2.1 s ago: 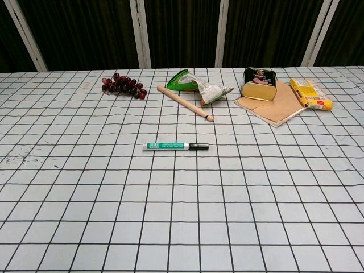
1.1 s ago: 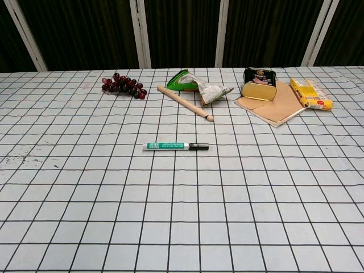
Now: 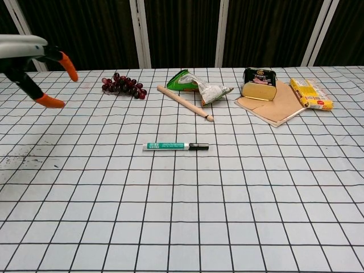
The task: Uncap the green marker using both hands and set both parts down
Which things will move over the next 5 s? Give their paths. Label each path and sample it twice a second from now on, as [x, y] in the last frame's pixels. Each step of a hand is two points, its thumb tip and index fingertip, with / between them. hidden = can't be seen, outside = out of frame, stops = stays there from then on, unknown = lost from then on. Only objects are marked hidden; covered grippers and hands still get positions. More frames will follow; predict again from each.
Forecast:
green marker: [168, 147] [168, 147] [168, 147] [168, 147] [168, 147] [169, 148] [168, 145] [162, 122] [154, 92] [156, 74] [166, 73]
black marker cap: [199, 147] [199, 147] [199, 147] [199, 147] [199, 147] [199, 148] [199, 144] [196, 120] [191, 90] [195, 71] [206, 70]
left robot hand: [63, 105]/[76, 80] [127, 128]/[130, 107] [148, 140]/[147, 123] [160, 150]/[160, 136] [165, 152]/[165, 141] [168, 153]/[168, 143] [168, 152]/[167, 141] [163, 127]/[162, 117] [155, 97]/[154, 87] [158, 79]/[156, 69] [168, 79]/[166, 68]

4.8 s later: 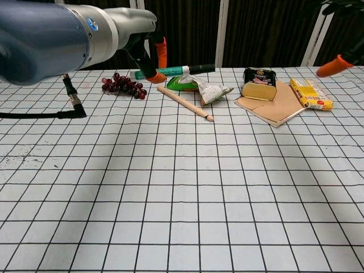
green marker: [163, 72] [172, 75] [179, 78] [186, 81] [188, 83] [188, 84] [186, 82] [167, 80] [171, 81] [177, 82] [179, 83]
black marker cap: [202, 69] [212, 71] [219, 73] [225, 76] [228, 79] [228, 81] [226, 84] [208, 79] [212, 79] [217, 80] [218, 81]
left robot hand: [164, 78]/[163, 68] [174, 80]/[172, 70] [181, 83]/[179, 73] [187, 86]/[185, 76] [190, 89]/[188, 78] [190, 89]/[188, 78] [188, 88]/[185, 77] [169, 85]/[167, 75] [173, 86]/[171, 76] [178, 87]/[176, 77] [180, 88]/[178, 77]
right robot hand: [318, 74]/[300, 18] [258, 82]/[250, 43] [233, 83]/[232, 56] [230, 81]/[232, 61] [225, 83]/[226, 69] [222, 84]/[224, 75] [223, 85]/[225, 78] [241, 82]/[244, 75] [236, 88]/[239, 81] [230, 86]/[227, 71] [230, 88]/[224, 76]

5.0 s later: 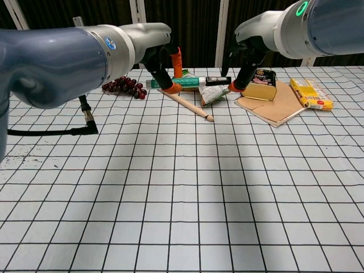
green marker: [179, 83] [180, 86] [183, 86] [184, 89] [185, 89] [179, 87] [157, 101] [157, 135] [158, 146] stops
black marker cap: [218, 81] [220, 84] [222, 84] [224, 86] [225, 86] [233, 86] [242, 99] [276, 134] [284, 142] stops
left robot hand: [180, 88]/[178, 77] [182, 91]/[180, 81] [184, 92]/[183, 81] [186, 94]/[184, 83] [187, 94]/[185, 83] [178, 93]/[176, 82] [156, 106]/[154, 96] [150, 127]/[155, 108] [124, 113]/[135, 95] outside outside
right robot hand: [230, 88]/[224, 76] [229, 86]/[225, 80] [227, 88]/[225, 81] [227, 88]/[226, 83] [226, 88]/[225, 83] [236, 88]/[237, 82] [245, 99]/[245, 94] [244, 128]/[243, 94] [269, 101]/[270, 51] [329, 98]/[325, 37] outside

